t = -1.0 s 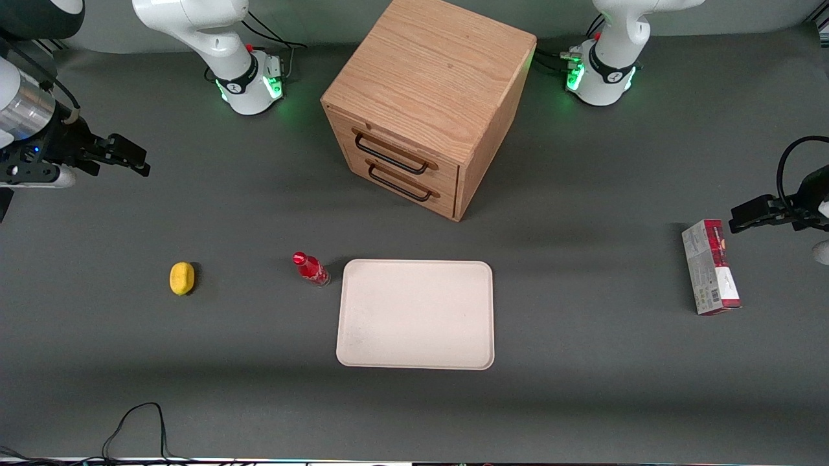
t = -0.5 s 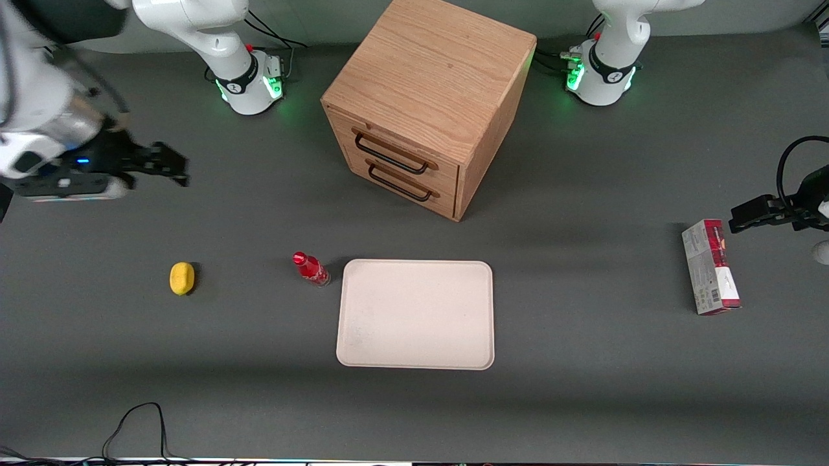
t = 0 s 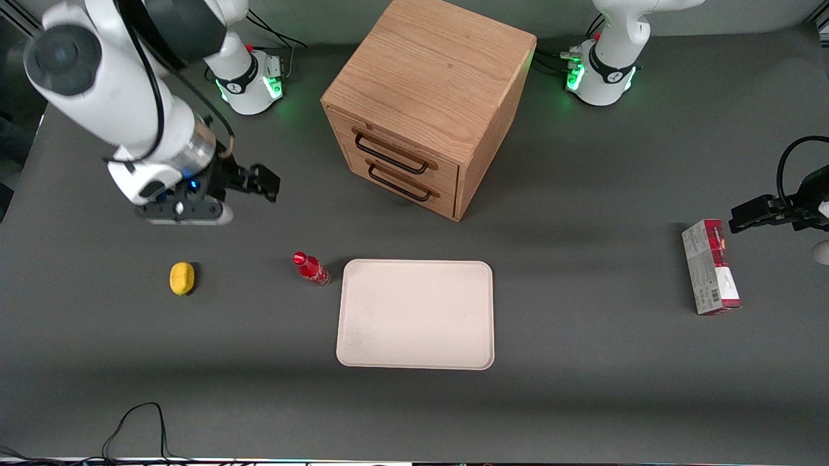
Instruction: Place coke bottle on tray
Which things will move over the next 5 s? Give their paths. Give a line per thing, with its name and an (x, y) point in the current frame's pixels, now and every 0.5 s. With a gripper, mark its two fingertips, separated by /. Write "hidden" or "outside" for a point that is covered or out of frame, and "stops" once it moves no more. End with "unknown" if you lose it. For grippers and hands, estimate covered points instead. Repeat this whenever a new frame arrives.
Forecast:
red coke bottle: (311, 268) (311, 268) (311, 268) (311, 268) (300, 265) (275, 257) (282, 261) (324, 306) (350, 335) stops
gripper: (226, 196)/(273, 197) (276, 269)/(316, 270) (288, 262)/(325, 263) (291, 260)/(322, 261) (298, 263)/(311, 264) (259, 256)/(275, 258) (250, 241)/(268, 241) (306, 303)/(322, 304) (339, 330)/(354, 329) (339, 333)/(354, 331) (335, 336)/(358, 334)

